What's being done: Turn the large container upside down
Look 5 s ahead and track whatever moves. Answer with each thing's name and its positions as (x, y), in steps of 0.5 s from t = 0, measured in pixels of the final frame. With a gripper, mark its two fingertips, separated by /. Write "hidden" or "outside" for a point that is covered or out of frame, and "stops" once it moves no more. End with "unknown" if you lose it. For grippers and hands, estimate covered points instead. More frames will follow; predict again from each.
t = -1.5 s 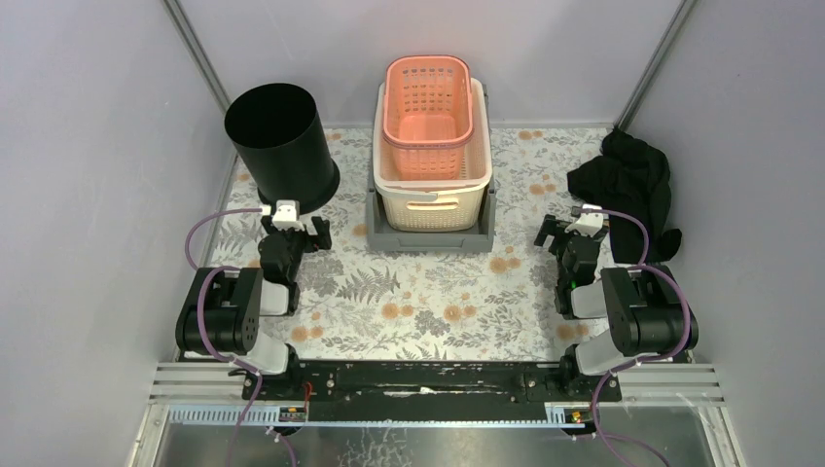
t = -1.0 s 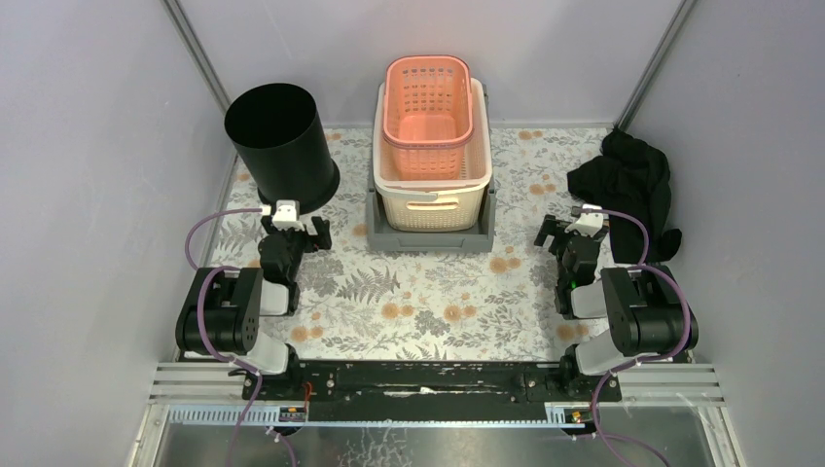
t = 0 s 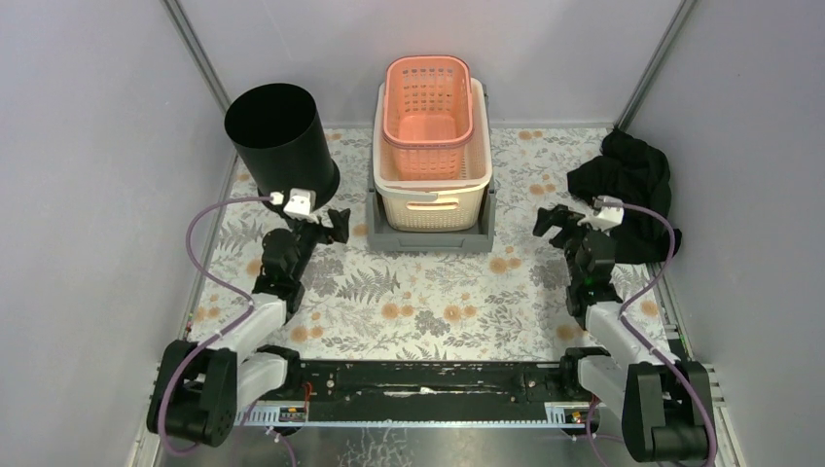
left gripper: (349, 210)/(340, 228) (358, 208)/(346, 229) (368, 207)/(352, 229) (376, 206)/(357, 230) (378, 210)/(357, 233) (378, 214)/(356, 236) (383, 216)/(359, 238) (390, 217)/(363, 235) (392, 209)/(366, 226) (387, 179)/(361, 198) (377, 179)/(354, 200)
right gripper: (539, 210)/(554, 228) (521, 210)/(544, 228) (504, 210)/(533, 228) (491, 213)/(524, 231) (494, 224)/(521, 243) (495, 225)/(521, 243) (498, 228)/(522, 248) (499, 229)/(524, 249) (504, 211)/(532, 232) (515, 161)/(542, 176) (476, 120)/(498, 129)

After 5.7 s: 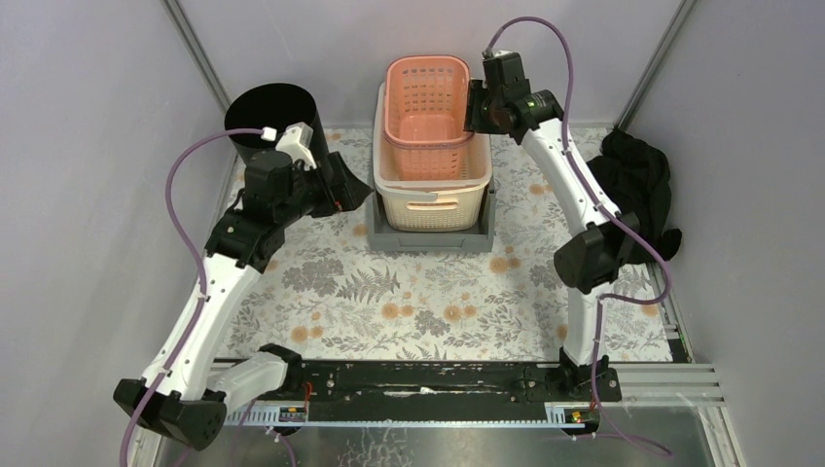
pink plastic basket: (428, 117) (427, 116) (447, 91) (491, 63) (537, 57) (564, 61) (542, 61) (563, 109) (583, 137) (558, 154) (560, 163)
left gripper: (373, 190)/(348, 210) (369, 191)/(346, 212) (367, 192)/(343, 214) (366, 192)/(343, 214) (366, 193)/(343, 215) (365, 195)/(343, 215) (367, 195)/(344, 215) (372, 195)/(349, 214) (375, 195)/(352, 214) (389, 198)/(360, 211) (462, 199)/(435, 204)
right gripper: (464, 126)/(476, 130) (464, 126)/(473, 130) (484, 105)/(493, 112) (532, 85)/(541, 96) (572, 104)/(581, 114) (594, 128)/(601, 137) (588, 95)/(595, 106) (605, 123)/(614, 131) (619, 140)/(630, 147) (587, 144)/(598, 151) (587, 157)/(597, 164)

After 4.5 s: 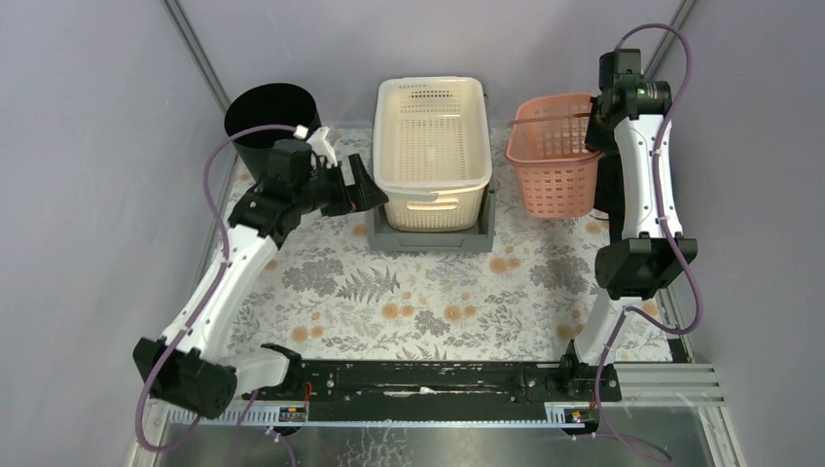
pink plastic basket: (557, 155) (560, 163) (562, 172) (559, 182) (557, 192) (546, 195) (543, 202) (540, 206) (537, 203) (502, 221) (463, 238)
left gripper: (389, 199)/(361, 210) (467, 199)/(439, 203) (530, 199)/(503, 198) (533, 204)/(503, 202) (536, 208)/(504, 205) (524, 200)/(492, 195) (514, 177)/(484, 174) (503, 163)/(473, 162) (486, 160)/(453, 160) (451, 170)/(419, 178) (416, 181)/(387, 198)
right gripper: (585, 144)/(596, 151) (587, 158)/(597, 164) (588, 172)/(598, 178) (588, 187)/(598, 193) (588, 202)/(598, 209) (581, 211)/(591, 217) (580, 223)/(591, 230) (581, 230)/(591, 237) (579, 226)/(588, 237) (547, 234)/(559, 245) (512, 241)/(525, 250)

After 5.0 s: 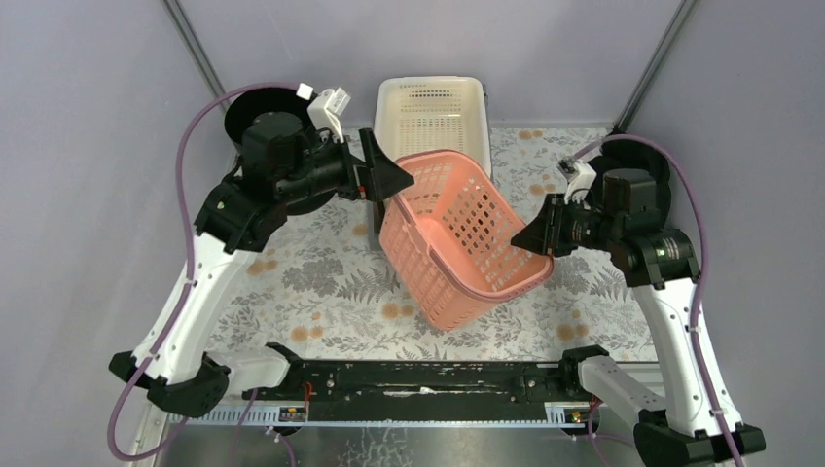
pink plastic basket: (462, 239) (445, 281) (409, 300) (343, 289) (307, 258) (287, 240) stops
left gripper: (414, 181)/(385, 199) (395, 227)/(364, 244) (389, 230)/(358, 248) (364, 218)/(333, 248) (352, 221)/(321, 253) (347, 224)/(316, 257) (350, 227)/(319, 258) (352, 231)/(323, 260) (355, 235)/(325, 262) stops
right gripper: (511, 241)/(523, 250) (490, 268)/(503, 275) (452, 279)/(464, 284) (387, 266)/(399, 271) (340, 233)/(349, 243) (327, 205)/(336, 217) (359, 186)/(371, 193) (383, 172)/(398, 175) (376, 184)/(391, 183) (389, 175)/(404, 175) (449, 143)/(464, 144)

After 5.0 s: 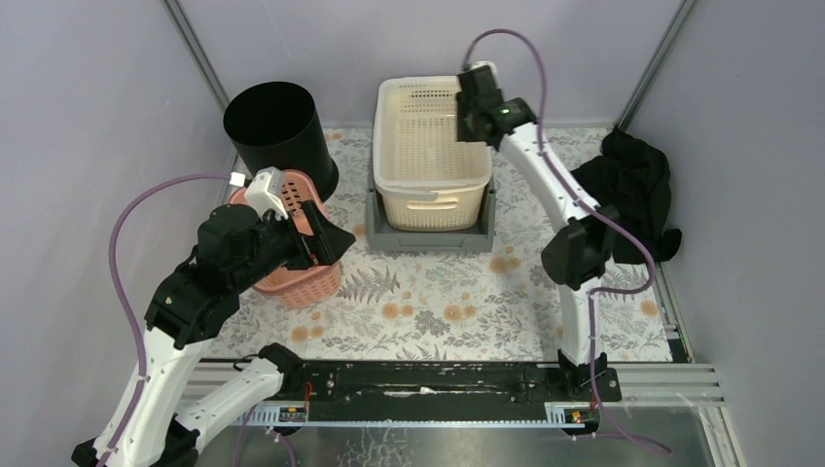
large white perforated basket: (432, 139) (432, 139) (432, 139) (432, 139) (438, 136) (451, 128) (464, 121) (462, 122) (447, 132) (456, 132) (477, 126)
left gripper: (357, 237)/(327, 264) (360, 236)/(330, 263) (362, 235)/(333, 260) (364, 235)/(335, 259) (365, 235)/(335, 260) (364, 237)/(335, 261) (364, 238)/(335, 263) (363, 239)/(335, 263) (365, 240)/(335, 264) (387, 217)/(359, 236) (404, 198)/(377, 212)
right gripper: (458, 139)/(473, 141) (473, 141)/(488, 142) (479, 144)/(492, 145) (479, 146)/(490, 147) (483, 136)/(493, 139) (492, 114)/(501, 120) (501, 92)/(509, 101) (502, 95)/(509, 104) (497, 125)/(506, 131) (508, 124)/(517, 131) (530, 117)/(539, 124)

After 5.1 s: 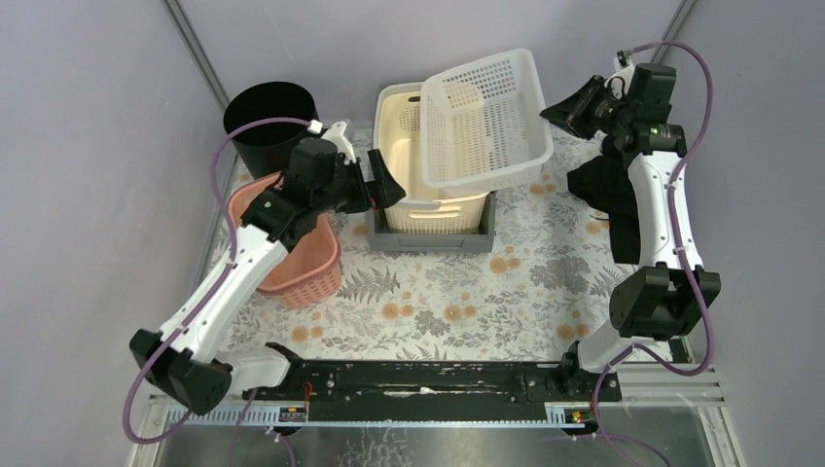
large white perforated basket: (485, 124) (480, 130) (478, 135) (476, 133) (474, 132) (474, 164) (484, 179) (474, 183) (461, 185) (456, 163) (494, 125)
left gripper: (406, 194)/(380, 208) (422, 167)/(395, 177) (438, 156)/(410, 164) (430, 157)/(414, 162) (422, 152)/(411, 159) (414, 168)/(404, 174) (416, 176)/(405, 180) (411, 174)/(400, 175) (406, 168)/(394, 168) (393, 131)/(369, 137) (384, 115)/(352, 124)
right gripper: (539, 114)/(548, 121) (536, 123)/(545, 131) (534, 128)/(543, 135) (531, 122)/(544, 135) (538, 93)/(555, 109) (551, 102)/(576, 112) (537, 118)/(564, 126) (525, 137)/(550, 143) (516, 152)/(538, 155) (521, 135)/(536, 140) (563, 119)/(574, 128)

